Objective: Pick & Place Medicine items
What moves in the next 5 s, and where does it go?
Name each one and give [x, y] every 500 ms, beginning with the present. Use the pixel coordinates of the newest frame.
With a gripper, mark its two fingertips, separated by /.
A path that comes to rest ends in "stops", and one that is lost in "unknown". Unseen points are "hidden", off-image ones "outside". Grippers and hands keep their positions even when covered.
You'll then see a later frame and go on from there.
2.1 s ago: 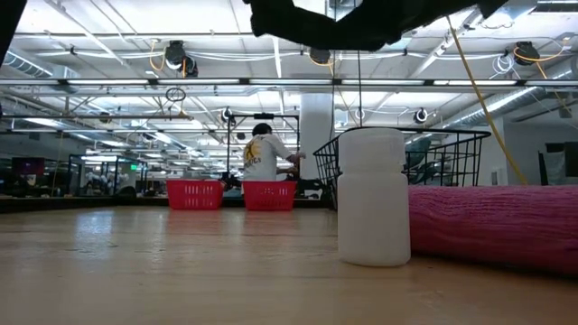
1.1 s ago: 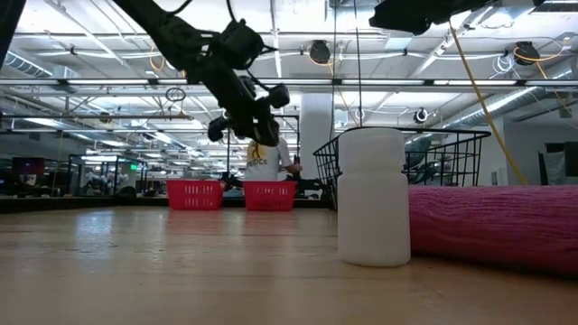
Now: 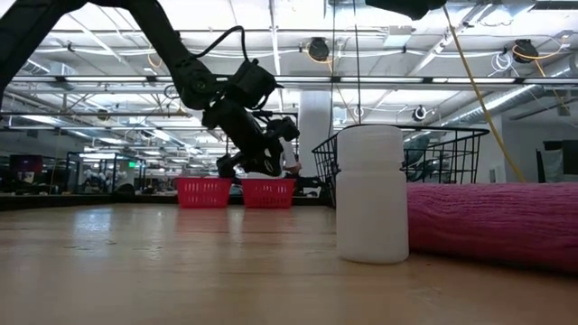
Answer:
robot's left gripper: [273, 174]/[281, 169] [271, 174]/[287, 163] [270, 125]/[287, 115] [222, 145]/[239, 139] [185, 185]/[205, 181] [175, 184]/[195, 183] [189, 140]/[206, 133] [221, 25]/outside [340, 23]/outside [362, 121]/[382, 96] [362, 138]/[382, 114]
robot's right gripper: outside/[367, 9] [370, 0]/[367, 12] [370, 3]/[367, 14] [373, 4]/[369, 14] outside/[368, 10] outside/[368, 10] outside outside outside outside outside

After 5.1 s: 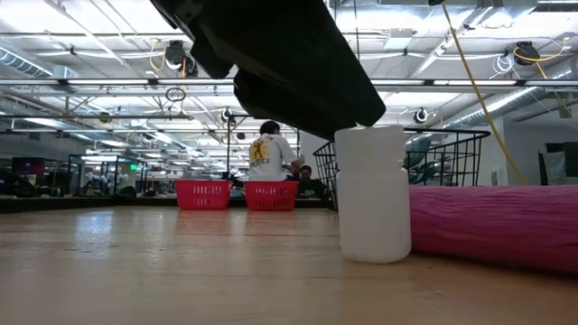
white medicine bottle: [373, 195] [372, 196] [371, 196] [369, 197] [350, 155] [271, 24] [230, 88] [212, 157] [212, 187] [210, 193] hidden
robot's left gripper: [362, 137]/[382, 114] [363, 139]/[381, 119] [373, 152]/[394, 138] [373, 161]/[393, 149] [372, 120]/[384, 108] outside [232, 80]/[239, 78] [209, 150]/[217, 148] [213, 182]/[221, 181] [209, 182]/[222, 182] [209, 153]/[225, 151]
robot's right gripper: outside outside outside outside outside outside outside outside/[371, 11] [371, 11]/[368, 22] stops

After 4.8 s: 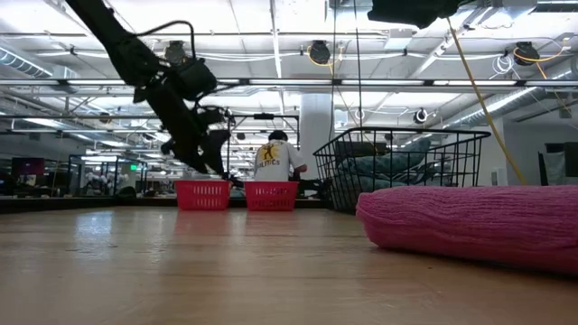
pink bandage roll: [483, 227] [483, 227] [483, 227] [483, 227] [483, 227] [483, 226] [483, 226] [458, 185] [367, 118] [281, 120] [264, 150]
robot's left gripper: [208, 176]/[223, 176] [222, 115]/[236, 106] [273, 42]/[266, 14] [324, 34]/outside [390, 94]/[345, 73] [425, 136]/[389, 134] [442, 206]/[414, 216] [408, 202]/[403, 201] [348, 118]/[347, 115] [263, 118]/[268, 116] [259, 149]/[264, 146]
robot's right gripper: [371, 12]/[369, 23] [371, 11]/[369, 21] [371, 8]/[368, 20] [370, 3]/[368, 16] outside outside/[388, 4] outside/[385, 8] outside/[385, 9] outside/[386, 7] stops

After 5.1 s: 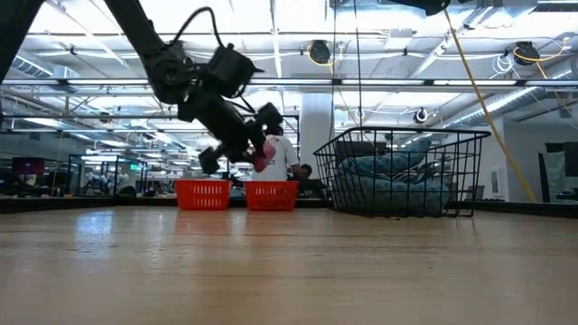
pink bandage roll: [264, 156] [272, 187] stops
robot's left gripper: [259, 158]/[264, 155] [261, 176]/[275, 164] [266, 125]/[282, 111] [164, 13]/outside [147, 56]/[131, 33] [146, 55]/[131, 33] [153, 67]/[142, 49] [153, 72]/[138, 52] stops
robot's right gripper: outside/[386, 2] outside/[386, 3] outside/[388, 7] outside outside/[405, 3] [443, 19]/[431, 40] [454, 38]/[441, 57] [467, 35]/[450, 53] [474, 64]/[453, 76] stops

